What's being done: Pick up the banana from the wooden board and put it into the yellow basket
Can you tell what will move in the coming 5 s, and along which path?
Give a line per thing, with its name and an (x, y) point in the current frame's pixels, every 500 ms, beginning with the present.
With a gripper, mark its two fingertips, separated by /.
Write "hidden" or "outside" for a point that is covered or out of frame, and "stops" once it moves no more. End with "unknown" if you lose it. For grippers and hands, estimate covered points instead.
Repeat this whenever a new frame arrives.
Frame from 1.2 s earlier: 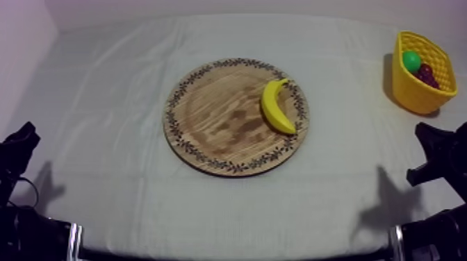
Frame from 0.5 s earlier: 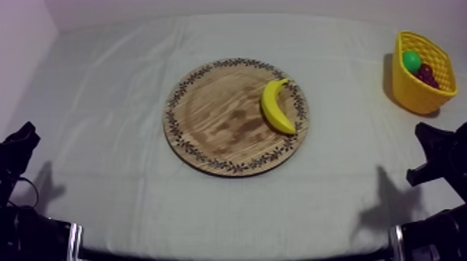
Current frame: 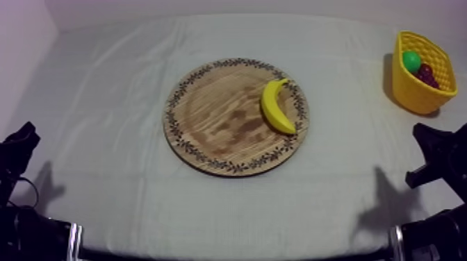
yellow banana: (275, 108) (275, 108) (275, 108) (275, 108) (275, 108) (275, 108) (275, 108) (275, 108) (275, 108) (276, 109) (296, 89)
robot's right gripper: (421, 136)/(422, 135) (418, 136)/(419, 136) (443, 86)/(444, 86) (438, 1)/(438, 1) outside (315, 24)/(317, 23) (286, 63)/(310, 55) (266, 94)/(304, 78) (261, 108)/(297, 93) (266, 109)/(291, 97) (278, 94)/(296, 87)

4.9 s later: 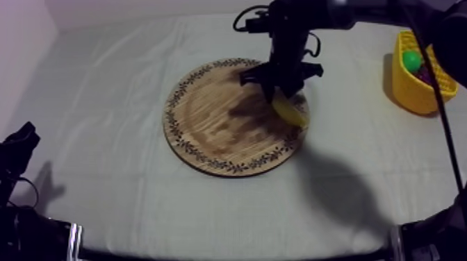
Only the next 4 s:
yellow banana: (285, 103) (342, 35) (407, 32) (447, 39) hidden hidden hidden hidden hidden
robot's right gripper: (274, 100)/(292, 92) (325, 32)/(345, 29) outside/(439, 4) (444, 35)/(465, 45) (450, 31)/outside outside outside (433, 133)/(434, 133) (430, 135)/(431, 135)

